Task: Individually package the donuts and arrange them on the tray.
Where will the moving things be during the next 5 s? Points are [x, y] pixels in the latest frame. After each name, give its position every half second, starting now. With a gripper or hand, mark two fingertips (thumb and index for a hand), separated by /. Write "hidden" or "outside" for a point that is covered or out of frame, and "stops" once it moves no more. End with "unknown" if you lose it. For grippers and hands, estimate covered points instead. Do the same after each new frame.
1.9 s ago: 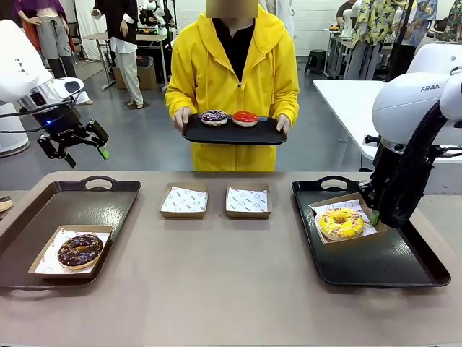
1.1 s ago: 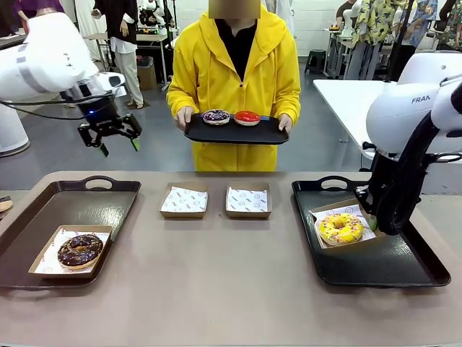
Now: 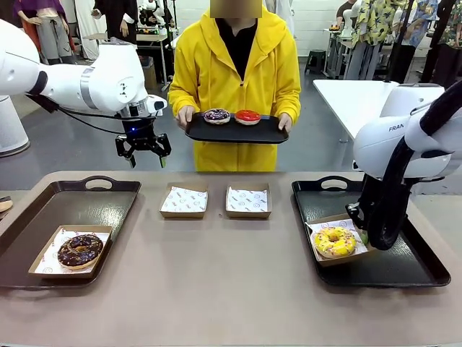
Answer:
yellow sprinkled donut: [335, 242] [336, 245] [337, 249] [338, 251] [339, 253] [338, 254] [335, 253] [334, 252] [338, 255] [341, 258] [341, 258]
paper-lined cardboard box: [341, 239] [343, 243] [344, 247] [345, 249] [345, 250] [345, 251] [343, 249] [342, 249] [344, 250] stops
paper-lined cardboard box: [184, 201] [184, 201] [184, 201] [184, 201] [184, 201] [184, 201] [185, 201] [185, 201] [183, 199] [181, 159] [188, 132]
hand on the left: [189, 121]/[186, 129] [189, 121]/[185, 129] [189, 121]/[185, 129] [188, 121]/[185, 129] [188, 122]/[184, 129] [188, 122]/[185, 129] [189, 122]/[185, 129] [189, 120]/[184, 128] [188, 120]/[184, 127] [187, 119]/[184, 127] [197, 112]/[191, 116]
robot's left gripper: [163, 166]/[135, 166] [166, 170]/[138, 170] [172, 178]/[144, 180] [176, 192]/[147, 194] [172, 197]/[154, 197] [171, 196]/[159, 196] [166, 197]/[164, 197] [165, 198]/[165, 198] [164, 194]/[164, 194] [158, 152]/[158, 152] [166, 123]/[165, 123]
robot's right gripper: [367, 242]/[366, 242] [368, 248]/[368, 248] [370, 252]/[369, 252] [370, 254]/[370, 254] [378, 256]/[364, 255] [385, 255]/[360, 253] [395, 254]/[356, 250] [396, 254]/[357, 250] [395, 251]/[356, 245] [443, 233]/[410, 213] outside

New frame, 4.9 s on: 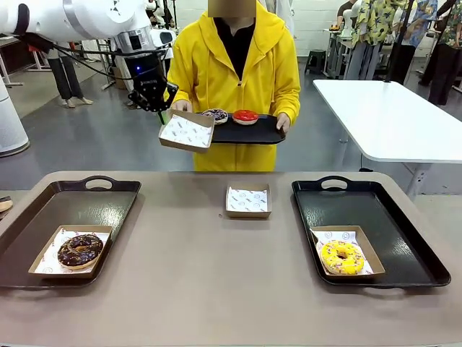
paper-lined cardboard box: [187, 131] [190, 134] [190, 133] [190, 133] [189, 135] [188, 138] [186, 138] [181, 136] [166, 134] [121, 142] [87, 159]
dark purple sprinkled donut: [214, 116] [216, 116] [215, 115] [202, 125] [194, 135] [192, 140] [190, 140] [184, 138] [170, 136] [126, 144] [92, 162]
red glazed donut: [245, 117] [246, 118] [246, 119] [246, 119] [249, 120] [253, 122] [248, 126] [242, 128] [237, 130] [240, 128] [244, 125]
small black serving tray: [234, 129] [235, 129] [235, 131] [234, 131] [237, 131] [242, 134] [238, 137] [232, 141] [227, 142] [229, 139] [233, 137]
hand on the left: [190, 112]/[183, 115] [227, 112]/[227, 119] [229, 113]/[225, 119] [218, 124]/[211, 130] [211, 125]/[202, 131] [201, 118]/[194, 123] [187, 121]/[182, 126] [183, 126]/[178, 133] [180, 133]/[175, 140] [183, 135]/[177, 140] [187, 132]/[182, 137]
hand on the right: [278, 129]/[283, 134] [279, 129]/[284, 134] [279, 131]/[283, 136] [278, 132]/[282, 137] [281, 133]/[286, 139] [285, 135]/[290, 141] [281, 138]/[287, 143] [276, 140]/[281, 146] [271, 142]/[276, 147] [273, 139]/[279, 144] [277, 138]/[283, 143]
robot's left gripper: [165, 124]/[164, 124] [168, 127]/[168, 127] [168, 126]/[168, 126] [168, 126]/[168, 126] [168, 126]/[168, 126] [168, 126]/[168, 126] [168, 126]/[168, 126] [168, 126]/[168, 126] [147, 121]/[147, 121] [93, 125]/[92, 125] [59, 148]/[59, 148]
robot's right gripper: outside outside outside outside outside outside outside outside [452, 192]/[454, 153] [389, 166]/[372, 131] [320, 176]/[295, 151]

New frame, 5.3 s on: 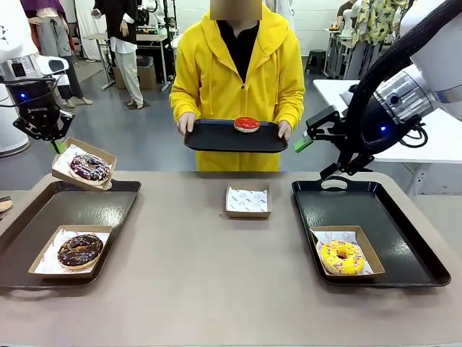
paper-lined cardboard box: [84, 165] [84, 164] [81, 171] [83, 185] [85, 198] [88, 198] [99, 197] [101, 198] [100, 198] [97, 201] [96, 203]
dark purple sprinkled donut: [90, 168] [90, 168] [87, 176] [88, 189] [90, 203] [92, 203] [105, 200] [107, 200] [105, 200] [103, 202] [102, 203]
robot's left gripper: [60, 152]/[60, 152] [60, 151]/[59, 152] [58, 158]/[58, 158] [64, 179]/[63, 179] [65, 184]/[64, 184] [66, 185]/[66, 185] [78, 186]/[78, 186] [80, 189]/[79, 189] [78, 188]/[78, 188] [90, 184]/[62, 186] [90, 184]/[60, 186]
robot's right gripper: [320, 178]/[296, 152] [317, 178]/[292, 152] [324, 166]/[291, 154] [307, 162]/[274, 158] [293, 169]/[262, 165] [295, 170]/[263, 167] [286, 190]/[256, 187] [283, 194]/[255, 192] [282, 197]/[254, 195] [269, 202]/[266, 202] [272, 201]/[263, 200]

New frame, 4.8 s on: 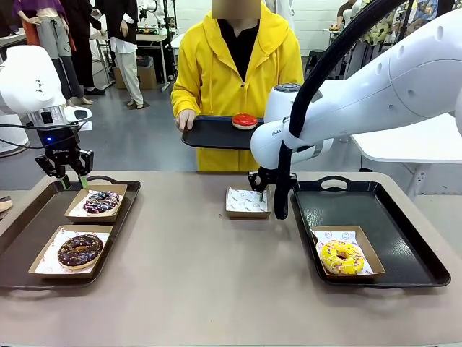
paper-lined cardboard box: [248, 200] [248, 199] [245, 198] [247, 166] [245, 153] [241, 147] [238, 141] [237, 140] [237, 141] [238, 142] [305, 129]
red glazed donut: [245, 121] [244, 121] [243, 121] [242, 121] [239, 114] [234, 105] [230, 96] [231, 125] [238, 139] [238, 140] [296, 130]
small black serving tray: [233, 133] [233, 133] [232, 132] [231, 132] [230, 132] [230, 132] [230, 132] [232, 134] [235, 134] [228, 135] [218, 138]
hand on the left: [189, 129]/[183, 133] [189, 129]/[182, 133] [189, 128]/[182, 132] [198, 114]/[190, 121] [207, 108]/[206, 112] [215, 104]/[224, 103] [224, 100]/[243, 95] [224, 131]/[245, 121] [228, 122]/[243, 116] [178, 126]/[173, 142] [172, 132]/[167, 137]
hand on the right: outside outside outside outside outside outside [275, 133]/[279, 138] [275, 133]/[280, 138] [276, 132]/[282, 137] [274, 135]/[279, 141] [262, 139]/[269, 142]
robot's left gripper: [84, 188]/[69, 189] [89, 184]/[61, 186] [92, 180]/[61, 184] [41, 157]/[19, 178] outside outside stops
robot's right gripper: [275, 201]/[260, 200] [268, 198]/[268, 198] [267, 194]/[267, 194] [270, 163]/[270, 163] [268, 135]/[268, 135] [263, 137]/[263, 137] [263, 135]/[262, 135] [263, 135]/[262, 135] [263, 135]/[262, 135] [264, 135]/[264, 135] [324, 119]/[324, 119]

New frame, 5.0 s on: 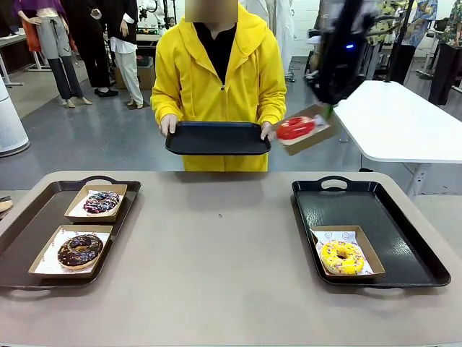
paper-lined cardboard box: [305, 129] [329, 144] [330, 160] [331, 177] [331, 181] [332, 188] [329, 194] [327, 196] stops
red glazed donut: [296, 130] [320, 144] [321, 160] [322, 177] [323, 181] [324, 188] [321, 194] stops
small black serving tray: [218, 138] [218, 140] [248, 132] [278, 125] [305, 116] [338, 111] [366, 118] [384, 128] [392, 131] stops
hand on the left: [172, 132]/[167, 137] [170, 134]/[165, 140] [206, 131]/[202, 137] [243, 128]/[239, 135] [282, 122]/[280, 129] [325, 123]/[322, 128] [360, 128]/[359, 133] [388, 138]/[391, 143] [401, 143]/[408, 148] stops
hand on the right: [262, 139]/[269, 142] [262, 139]/[269, 142] [282, 126]/[290, 129] [302, 113]/[310, 115] [314, 103]/[324, 104] [321, 98]/[331, 97] [332, 97]/[341, 97] outside outside outside [365, 117]/[375, 114]
robot's right gripper: [324, 119]/[324, 119] [349, 138]/[349, 138] [345, 169]/[345, 169] [353, 175]/[352, 175] [351, 176]/[351, 176] [355, 183]/[354, 183] [348, 190]/[348, 190] [349, 194]/[343, 193] [357, 190]/[336, 187] [362, 188]/[334, 185] [374, 187]/[347, 184]

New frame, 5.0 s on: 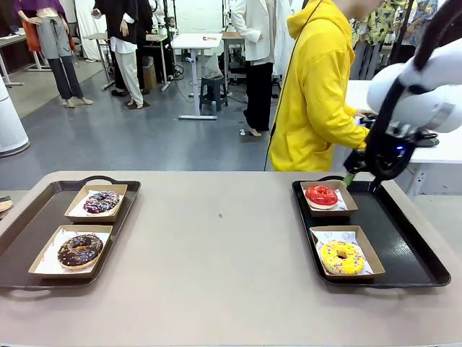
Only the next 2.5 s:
robot's right gripper: [374, 187]/[347, 184] [435, 164]/[423, 142] [437, 179]/[442, 151] [440, 188]/[446, 160] stops

